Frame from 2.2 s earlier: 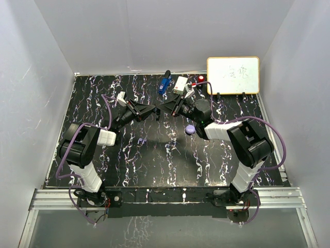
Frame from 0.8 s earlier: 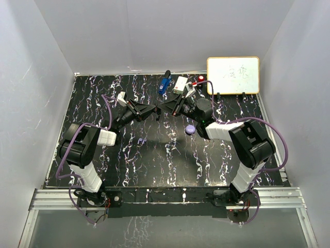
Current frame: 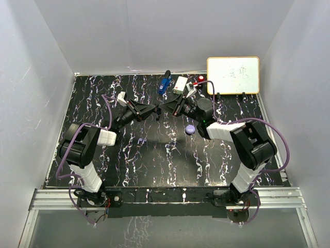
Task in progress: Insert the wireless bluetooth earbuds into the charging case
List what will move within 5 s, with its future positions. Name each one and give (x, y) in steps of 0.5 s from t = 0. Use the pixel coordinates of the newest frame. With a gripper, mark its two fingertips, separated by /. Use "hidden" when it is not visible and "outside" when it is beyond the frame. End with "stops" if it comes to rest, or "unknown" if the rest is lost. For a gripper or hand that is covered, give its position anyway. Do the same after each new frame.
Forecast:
robot's right gripper: (160, 106)/(160, 106) (160, 105)/(161, 105) (161, 104)/(162, 105) (161, 104)/(163, 105) (161, 104)/(163, 105) (164, 104)/(166, 104) (167, 105)/(171, 106) (167, 105)/(171, 106) (164, 107)/(168, 107) (162, 108)/(166, 108) (161, 109)/(166, 108)

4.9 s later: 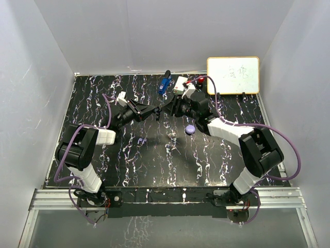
black charging case: (158, 111) (158, 111) (157, 111) (146, 113) (145, 115) (144, 115) (144, 114) stops
black earbud: (158, 110) (158, 110) (157, 110) (146, 111) (145, 113) (144, 113) (144, 113) stops
robot's left gripper: (155, 109)/(155, 107) (155, 109)/(155, 107) (155, 109)/(155, 107) (142, 111)/(142, 109) (142, 113)/(142, 111) (141, 112)/(141, 111) (141, 112)/(141, 110) (140, 112)/(140, 110) (140, 113)/(140, 111) (139, 113)/(139, 111) (138, 111)/(138, 109)
robot's right gripper: (162, 108)/(166, 108) (161, 109)/(165, 109) (162, 108)/(166, 108) (162, 109)/(167, 109) (158, 121)/(164, 120) (157, 121)/(162, 120) (154, 121)/(160, 121) (151, 120)/(156, 119) (148, 118)/(153, 118) (148, 115)/(154, 114) (149, 108)/(156, 105)

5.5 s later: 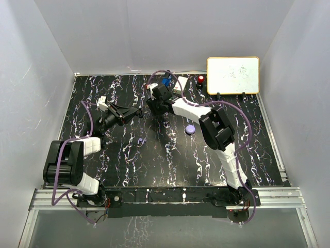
robot's left gripper: (137, 111)/(137, 109) (137, 111)/(137, 109) (137, 111)/(137, 109) (137, 111)/(137, 109) (137, 111)/(137, 109) (137, 111)/(137, 109) (138, 113)/(138, 111) (143, 113)/(143, 111) (149, 114)/(149, 112) (153, 114)/(153, 112) (153, 114)/(153, 112)
robot's right gripper: (153, 115)/(159, 112) (153, 117)/(159, 113) (152, 117)/(157, 114) (153, 117)/(157, 114) (153, 116)/(156, 114) (154, 115)/(155, 114) (159, 99)/(161, 98) (155, 98)/(157, 97) (154, 103)/(155, 102) stops

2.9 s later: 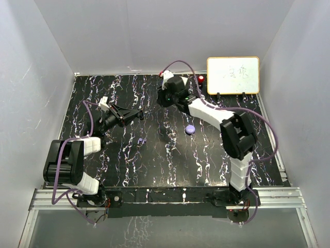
black charging case: (141, 115) (142, 115) (143, 114) (144, 114) (145, 114) (146, 114) (146, 114) (147, 114) stops
robot's left gripper: (138, 113)/(138, 111) (142, 114)/(142, 112) (148, 113)/(148, 112) (152, 114)/(152, 112) stops
robot's right gripper: (157, 102)/(159, 101) (156, 97)/(157, 96) (154, 102)/(156, 101) (154, 107)/(155, 106) (154, 105)/(155, 104) (153, 106)/(154, 105) stops

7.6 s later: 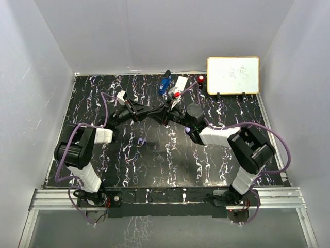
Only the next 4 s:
black earbud: (148, 116) (150, 114) (152, 112) stops
robot's right gripper: (148, 114)/(149, 112) (149, 112)/(150, 110) (151, 109)/(153, 107) stops

